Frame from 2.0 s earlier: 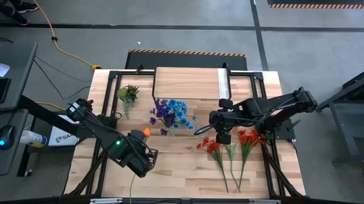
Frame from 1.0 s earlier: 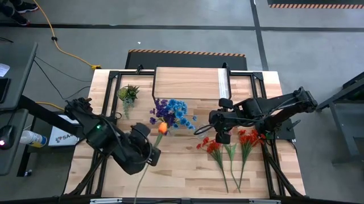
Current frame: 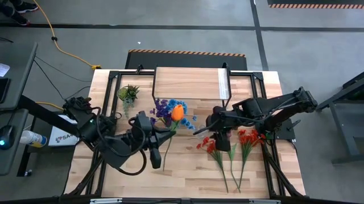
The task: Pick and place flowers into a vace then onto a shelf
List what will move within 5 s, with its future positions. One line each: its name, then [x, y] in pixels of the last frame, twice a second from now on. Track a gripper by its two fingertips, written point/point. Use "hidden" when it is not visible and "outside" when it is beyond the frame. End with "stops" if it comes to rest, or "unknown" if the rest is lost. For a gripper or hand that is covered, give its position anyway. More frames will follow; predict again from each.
orange tulip: [172, 132] [167, 118] [156, 105] [142, 105] [141, 113] [146, 123] [151, 131] [154, 131] [160, 127] [167, 128] [173, 129]
robot's left gripper: [176, 131]/[176, 133] [171, 117]/[172, 118] [160, 104]/[162, 105] [144, 107]/[146, 108] [143, 114]/[145, 115] [150, 125]/[151, 127] [153, 130]/[155, 132] [156, 131]/[157, 132] [162, 125]/[163, 126] [165, 126]/[166, 127] [178, 125]/[179, 127]
robot's right gripper: [210, 138]/[209, 132] [205, 148]/[204, 142] [203, 153]/[201, 147] [201, 157]/[198, 151] [205, 154]/[200, 148] [206, 153]/[201, 146] [206, 153]/[201, 146] [202, 148]/[198, 142] [194, 146]/[191, 139] [187, 145]/[183, 138] [185, 143]/[180, 133]

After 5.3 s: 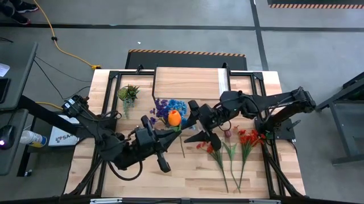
orange tulip: [177, 129] [179, 129] [181, 130] [182, 130] [182, 129] [180, 129] [180, 130] [180, 130] [179, 127] [177, 135] [177, 148]
robot's left gripper: [180, 129]/[181, 131] [183, 131]/[184, 133] [184, 132]/[185, 134] [184, 132]/[185, 134] [187, 129]/[188, 131] [183, 129]/[184, 131] [183, 130]/[184, 132] [184, 132]/[185, 134] [175, 137]/[179, 147] [151, 147]/[156, 158] [148, 149]/[153, 159]
robot's right gripper: [184, 141]/[179, 131] [183, 139]/[178, 130] [184, 139]/[179, 130] [183, 138]/[178, 130] [179, 141]/[176, 134] [181, 139]/[178, 133] [180, 137]/[178, 133] [179, 135]/[179, 135] [178, 133]/[178, 133] [179, 138]/[179, 138] [186, 160]/[186, 160]

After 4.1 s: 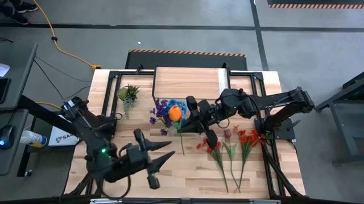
orange tulip: [177, 125] [177, 138] [177, 151] [177, 164] [173, 156] [169, 148] [167, 144] [166, 142] [165, 140] [165, 138] [164, 137]
robot's left gripper: [172, 141]/[176, 152] [148, 149]/[152, 159] stops
robot's right gripper: [178, 132]/[178, 132] [182, 144]/[182, 144] [183, 162]/[183, 162] [174, 160]/[174, 160] [171, 153]/[171, 153] [167, 146]/[167, 146] [166, 141]/[166, 141] [164, 141]/[164, 141] [163, 138]/[163, 138] stops

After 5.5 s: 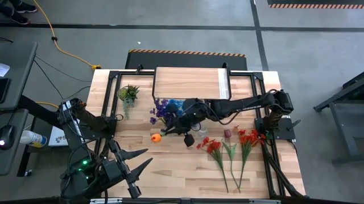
robot's right gripper: [163, 133]/[163, 133] [164, 135]/[163, 134] [164, 135]/[163, 133] [164, 136]/[162, 132] [164, 137]/[162, 132] [163, 136]/[161, 131] [164, 139]/[161, 134] [163, 139]/[160, 134] [162, 139]/[159, 134] stops

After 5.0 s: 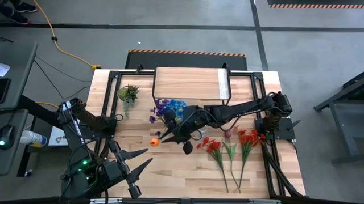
robot's left gripper: [148, 149]/[153, 160] [148, 149]/[153, 160] [148, 149]/[153, 160] [148, 149]/[153, 160] [148, 149]/[153, 160] [148, 150]/[153, 160] [153, 160]/[156, 171] [166, 186]/[167, 196] [174, 202]/outside [178, 202]/outside [179, 196]/[180, 203]
robot's right gripper: [161, 142]/[160, 139] [161, 142]/[159, 140] [161, 138]/[160, 137] [161, 134]/[161, 133] [161, 132]/[161, 131] [161, 128]/[160, 125] [181, 125]/[180, 122] [204, 128]/[202, 125] [212, 137]/[211, 134] [237, 158]/[236, 157] [258, 170]/[258, 170]

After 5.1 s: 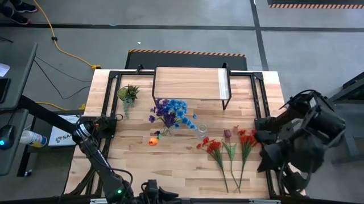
robot's left gripper: [178, 196]/[180, 203] [171, 198]/outside outside outside outside outside outside outside outside [154, 202]/outside [156, 201]/outside
robot's right gripper: [258, 171]/[258, 171] [236, 179]/[236, 179] [222, 177]/[222, 177] [222, 185]/[222, 185] [218, 186]/[218, 186] [205, 181]/[205, 181] [197, 180]/[197, 180] [200, 181]/[200, 181] [220, 162]/[220, 162] [227, 161]/[227, 161] [227, 167]/[228, 165]

